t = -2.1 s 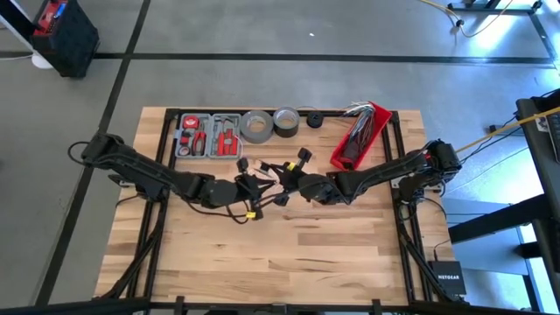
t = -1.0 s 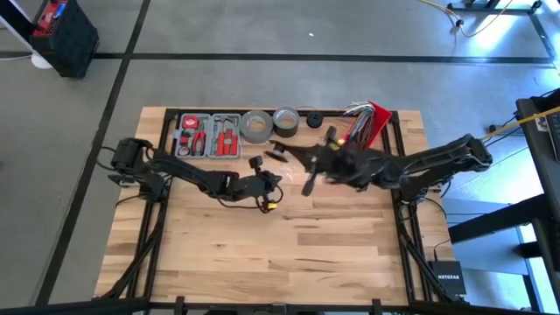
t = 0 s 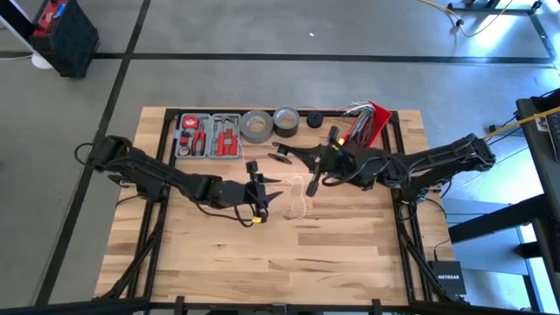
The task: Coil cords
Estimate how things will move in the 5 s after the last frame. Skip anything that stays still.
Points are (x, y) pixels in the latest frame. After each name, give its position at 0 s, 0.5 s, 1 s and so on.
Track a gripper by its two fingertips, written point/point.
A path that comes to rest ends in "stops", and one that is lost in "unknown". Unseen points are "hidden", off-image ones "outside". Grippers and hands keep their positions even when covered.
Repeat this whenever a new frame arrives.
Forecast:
black cord spool: (282, 154) (281, 155) (284, 150) (338, 90) (346, 83) (344, 90) (320, 109) (287, 135) (284, 155) (285, 157) (275, 164)
thin white cord: (281, 185) (281, 185) (277, 182) (272, 175) (272, 172) (274, 171) (268, 176) (260, 178) (257, 180) (255, 180) (252, 180)
robot's left gripper: (281, 179)/(282, 189) (286, 174)/(288, 182) (277, 187)/(277, 187) (234, 207)/(234, 207) (214, 212)/(214, 213) (208, 208)/(209, 216) (220, 208)/(220, 217) (270, 185)/(271, 194) (277, 175)/(279, 184) (282, 173)/(283, 182) (284, 173)/(284, 182)
robot's right gripper: (290, 150)/(290, 150) (289, 151)/(289, 151) (293, 144)/(293, 144) (347, 88)/(347, 87) (376, 72)/(377, 72) (354, 89)/(354, 88) (333, 106)/(333, 106) (294, 129)/(294, 128) (295, 153)/(296, 152) (294, 156)/(294, 156) (284, 161)/(284, 160)

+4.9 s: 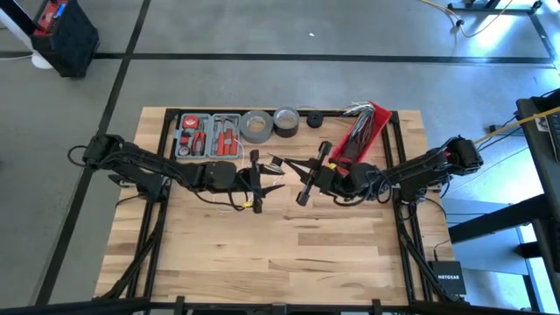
black cord spool: (276, 164) (275, 163) (274, 163) (272, 167) (274, 161) (270, 157) (264, 152) (261, 147) (263, 146) (264, 146) (265, 155)
robot's left gripper: (284, 175)/(284, 184) (284, 170)/(285, 178) (283, 171)/(284, 176) (259, 149)/(259, 150) (249, 163)/(249, 163) (266, 167)/(266, 168) (273, 167)/(273, 168) (275, 168)/(276, 169) (276, 173)/(276, 174) (277, 169)/(278, 177) (268, 160)/(268, 161)
robot's right gripper: (284, 161)/(284, 161) (284, 157)/(284, 157) (284, 159)/(284, 158) (281, 163)/(281, 162) (282, 153)/(282, 153) (278, 155)/(278, 155) (269, 147)/(269, 147) (269, 144)/(269, 143) (273, 145)/(274, 144) (273, 145)/(274, 144) (273, 153)/(274, 153)

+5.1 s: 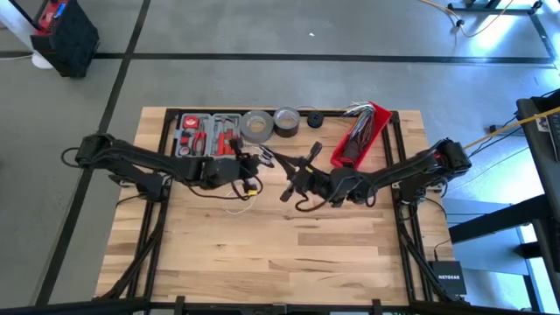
black cord spool: (265, 157) (263, 176) (263, 159) (261, 155) (258, 151) (254, 144) (256, 136) (263, 124) (261, 131) (252, 145) (258, 154)
thin white cord: (244, 181) (241, 179) (242, 177) (248, 180) (253, 184) (260, 185) (263, 182) (262, 167) (270, 167) (284, 183) (290, 186)
robot's left gripper: (263, 156)/(263, 156) (241, 153)/(241, 154) (251, 166)/(251, 167) (272, 169)/(272, 170) (277, 166)/(277, 167) (277, 167)/(277, 167) (274, 167)/(274, 167) (263, 168)/(263, 171) (257, 164)/(258, 173) (259, 166)/(259, 174) (276, 174)/(276, 182)
robot's right gripper: (274, 157)/(274, 156) (270, 172)/(270, 172) (270, 157)/(270, 156) (267, 150)/(267, 150) (267, 147)/(267, 147) (263, 140)/(263, 140) (270, 133)/(270, 132) (281, 116)/(281, 116) (274, 127)/(274, 127) (258, 143)/(259, 143) (266, 149)/(266, 149)

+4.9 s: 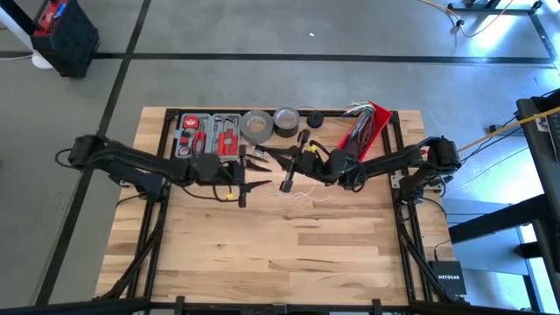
black cord spool: (258, 154) (258, 155) (258, 161) (257, 164) (258, 164) (258, 163) (260, 157) (268, 165) (270, 155) (261, 154) (256, 151)
thin white cord: (290, 186) (290, 186) (291, 187) (288, 186) (287, 186) (287, 186) (284, 184) (268, 171) (263, 177) (265, 177) (273, 179)
robot's left gripper: (271, 172)/(271, 181) (285, 174)/(285, 182) (290, 173)/(291, 181) (288, 170)/(289, 178) (287, 168)/(288, 176) (290, 179)/(290, 186) (283, 165)/(283, 165) (249, 147)/(250, 147) (245, 160)/(245, 160) (264, 166)/(264, 166) (272, 165)/(272, 165)
robot's right gripper: (266, 149)/(266, 149) (266, 150)/(266, 149) (265, 158)/(265, 157) (266, 159)/(266, 159) (266, 158)/(266, 158) (265, 161)/(265, 160) (271, 157)/(271, 156) (276, 162)/(277, 162) (277, 152)/(277, 152) (268, 150)/(268, 150) (262, 146)/(262, 146)

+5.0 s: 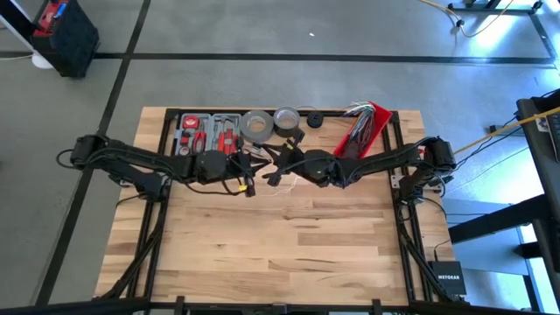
black cord spool: (256, 151) (252, 141) (248, 136) (248, 137) (248, 138) (247, 140) (249, 149) (260, 182) (269, 160) (254, 157) (254, 148)
thin white cord: (273, 179) (282, 176) (282, 174) (282, 175) (282, 175) (282, 175) (278, 174) (261, 166) (257, 176) (260, 179) (263, 181)
robot's left gripper: (272, 165)/(272, 165) (272, 163)/(272, 164) (270, 165)/(270, 166) (268, 171)/(268, 177) (268, 162)/(270, 171) (271, 162)/(272, 172) (266, 164)/(266, 164) (240, 152)/(240, 152) (240, 161)/(240, 161) (264, 174)/(264, 174) (267, 166)/(267, 167)
robot's right gripper: (262, 146)/(262, 146) (262, 137)/(263, 137) (258, 132)/(258, 132) (257, 134)/(258, 134) (257, 135)/(257, 134) (257, 136)/(257, 135) (256, 141)/(256, 141) (267, 177)/(267, 177) (275, 157)/(275, 156) (260, 152)/(260, 152) (258, 144)/(258, 143)

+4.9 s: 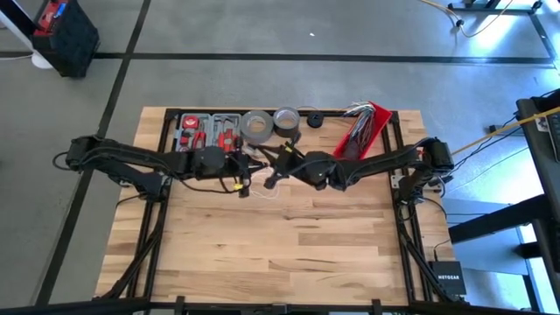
black cord spool: (254, 151) (255, 139) (263, 159) (267, 168) (251, 153) (241, 142) (244, 139) (249, 144) (260, 163) (265, 160) (250, 154)
thin white cord: (263, 181) (263, 179) (255, 179) (250, 175) (253, 184) (254, 188) (256, 184) (257, 184) (255, 185) stops
robot's left gripper: (268, 167)/(268, 167) (267, 167)/(267, 168) (251, 156)/(251, 157) (236, 154)/(236, 154) (247, 163)/(247, 163) (257, 163)/(257, 164) (259, 157)/(260, 157) (258, 157)/(258, 157) (245, 153)/(245, 153) (241, 154)/(241, 154) (258, 165)/(258, 166)
robot's right gripper: (257, 145)/(257, 145) (265, 136)/(265, 135) (265, 163)/(265, 163) (270, 166)/(270, 165) (257, 151)/(257, 151) (246, 137)/(247, 136) (252, 133)/(252, 133) (260, 131)/(260, 131) (265, 159)/(265, 158) (273, 159)/(273, 158) (258, 146)/(258, 145)

